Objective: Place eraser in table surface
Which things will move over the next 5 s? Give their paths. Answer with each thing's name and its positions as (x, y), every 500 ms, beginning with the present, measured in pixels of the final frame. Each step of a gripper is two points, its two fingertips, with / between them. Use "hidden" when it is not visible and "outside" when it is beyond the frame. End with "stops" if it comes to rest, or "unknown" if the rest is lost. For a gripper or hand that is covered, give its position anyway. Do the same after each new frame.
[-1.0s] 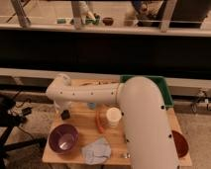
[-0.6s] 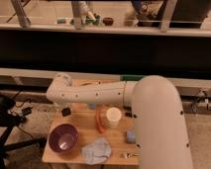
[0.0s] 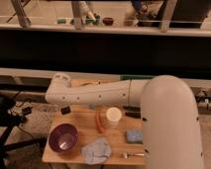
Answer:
black eraser: (66, 109) (65, 109) (67, 109) (66, 107) (66, 105) (65, 104) (65, 103) (67, 105) (68, 107) (69, 109) (69, 110)
robot's right gripper: (63, 106)/(62, 107) (63, 106)/(61, 107) (64, 106)/(63, 107) (64, 104)/(62, 105) (64, 103)/(63, 104) (64, 103)/(63, 103) (63, 102)/(62, 102) (65, 105)/(63, 105) (67, 107)/(65, 107) (68, 108)/(67, 109) (68, 110)/(67, 110)

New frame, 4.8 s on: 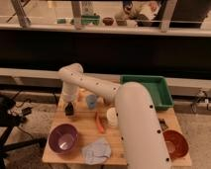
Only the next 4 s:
black eraser: (69, 109) (70, 111) (70, 111) (70, 112) (70, 112) (71, 113) stops
robot's right gripper: (68, 109)/(67, 110) (68, 111)/(67, 111) (69, 113)/(67, 113) (72, 113)/(64, 114) (75, 112)/(61, 114) (78, 111)/(57, 114) stops

